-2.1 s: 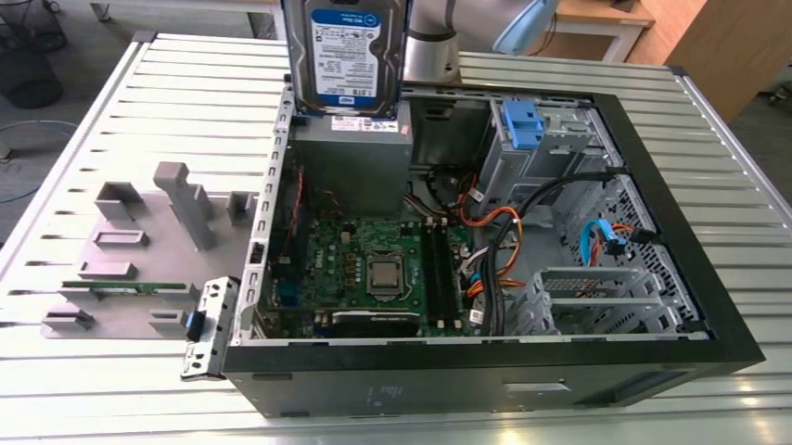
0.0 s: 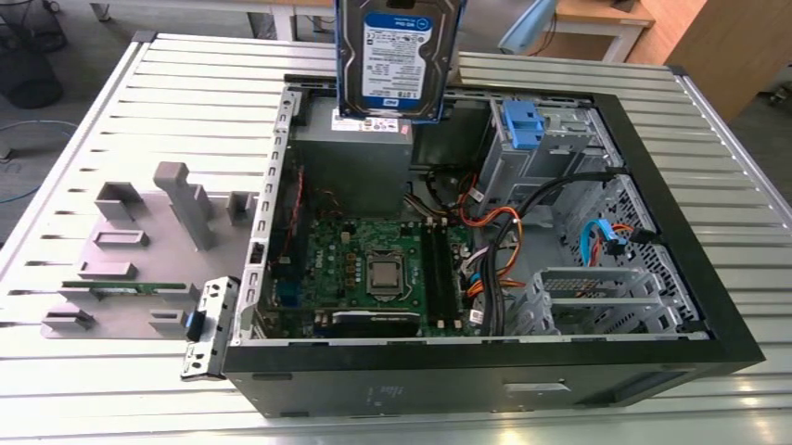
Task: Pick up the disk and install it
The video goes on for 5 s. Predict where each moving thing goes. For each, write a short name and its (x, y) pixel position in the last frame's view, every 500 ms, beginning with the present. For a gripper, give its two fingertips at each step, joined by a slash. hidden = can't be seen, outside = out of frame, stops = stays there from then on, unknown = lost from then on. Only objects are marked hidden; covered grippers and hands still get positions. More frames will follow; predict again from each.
black two-finger gripper: (400, 6)/(400, 1) (401, 6)/(401, 1) (403, 6)/(403, 1) (406, 6)/(406, 1) (412, 7)/(411, 2) (417, 8)/(416, 3) stops

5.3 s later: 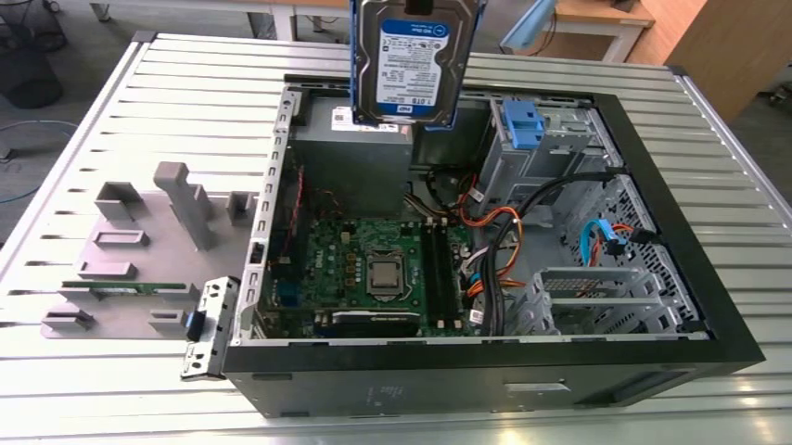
hard disk in blue caddy: (411, 61) (411, 62) (412, 63) (412, 64) (412, 66) (412, 67) (412, 67) (412, 67) (412, 69) (413, 74) (413, 78)
black two-finger gripper: (418, 14)/(417, 9) (419, 15)/(418, 10) (419, 16)/(418, 11) (420, 17)/(418, 13) (420, 19)/(418, 14) (420, 20)/(418, 15) (420, 20)/(418, 15) (420, 20)/(419, 15) (421, 22)/(420, 17) (422, 27)/(420, 21) (422, 31)/(421, 24)

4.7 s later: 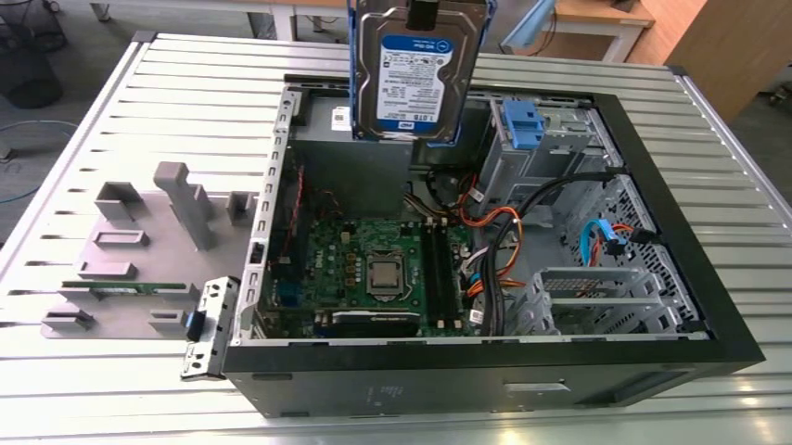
hard disk in blue caddy: (413, 75) (413, 80) (414, 84) (415, 89) (415, 95) (416, 100) (416, 105) (417, 110) (418, 116) (419, 122) (420, 126)
black two-finger gripper: (422, 28)/(421, 22) (422, 32)/(421, 26) (422, 37)/(421, 31) (423, 42)/(422, 36) (424, 47)/(422, 40) (424, 52)/(423, 44) (426, 58)/(425, 50) (427, 63)/(426, 56) (428, 69)/(426, 62) (429, 75)/(427, 67) (430, 80)/(428, 72)

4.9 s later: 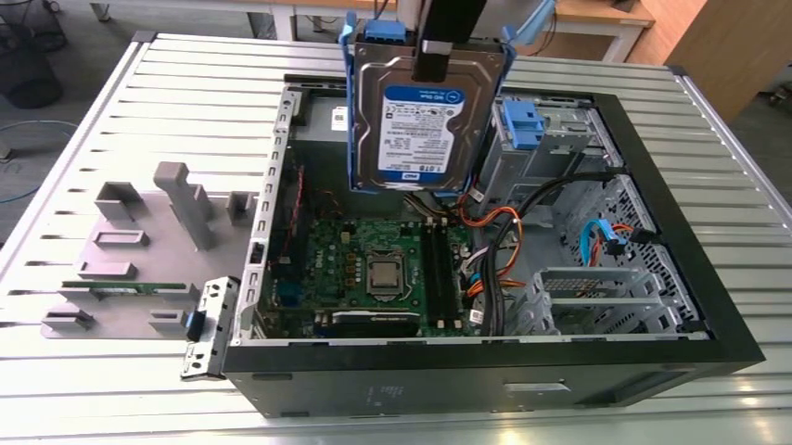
hard disk in blue caddy: (420, 125) (420, 131) (421, 138) (422, 147) (423, 157) (424, 167) (425, 177) (427, 189) (428, 199) (429, 203) (430, 209)
black two-finger gripper: (429, 79)/(428, 70) (430, 85)/(429, 77) (431, 93)/(430, 84) (433, 101)/(432, 93) (434, 112)/(433, 103) (436, 123)/(435, 113) (437, 135)/(436, 124) (439, 148)/(438, 137) (441, 159)/(439, 148) (442, 165)/(440, 153) (443, 171)/(441, 159)

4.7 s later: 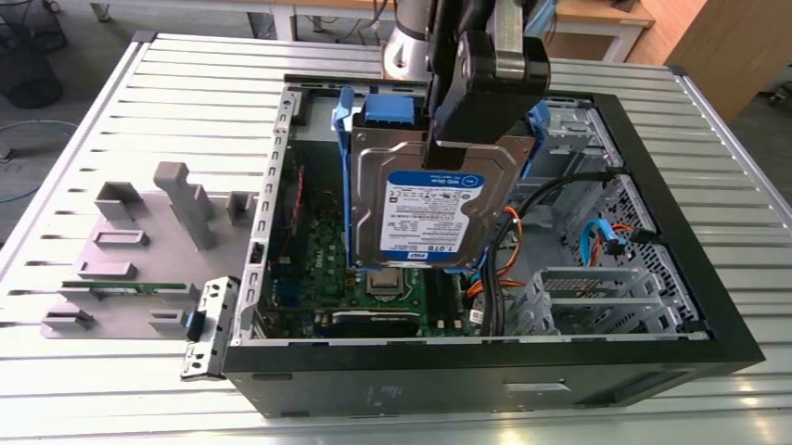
hard disk in blue caddy: (429, 205) (430, 212) (431, 218) (431, 218) (433, 218) (439, 218) (452, 218) (466, 218) (480, 218) (494, 218) (504, 218)
black two-finger gripper: (443, 167)/(441, 155) (444, 174)/(441, 162) (444, 180)/(442, 168) (445, 180)/(443, 168) (448, 181)/(445, 169) (455, 182)/(452, 169) (469, 182)/(465, 169) (485, 182)/(481, 170) (501, 183)/(497, 171) (517, 183)/(512, 171) (529, 183)/(523, 171)

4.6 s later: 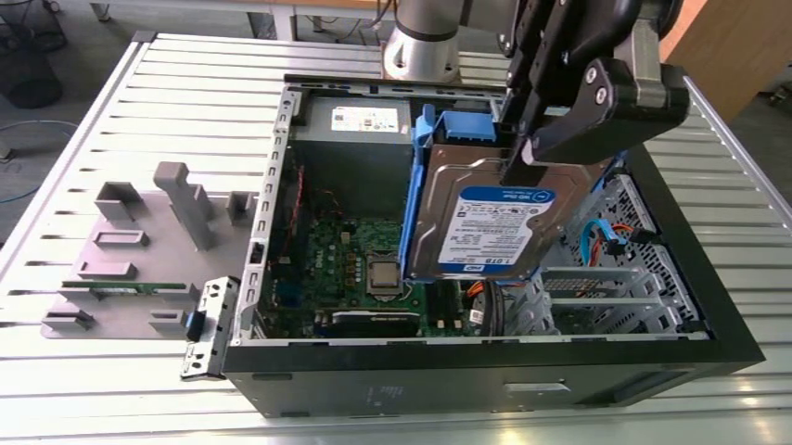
hard disk in blue caddy: (496, 218) (506, 218) (516, 218) (525, 219) (550, 219) (579, 219) (610, 219) (636, 220) (658, 221) (675, 222) (678, 222)
black two-finger gripper: (520, 183)/(515, 171) (531, 183)/(526, 171) (542, 184)/(536, 171) (553, 184)/(547, 172) (582, 185)/(575, 173) (615, 186)/(608, 174) (648, 187)/(641, 174) (678, 188)/(670, 175) (704, 189)/(695, 176) (724, 189)/(715, 177) (726, 190)/(717, 178)

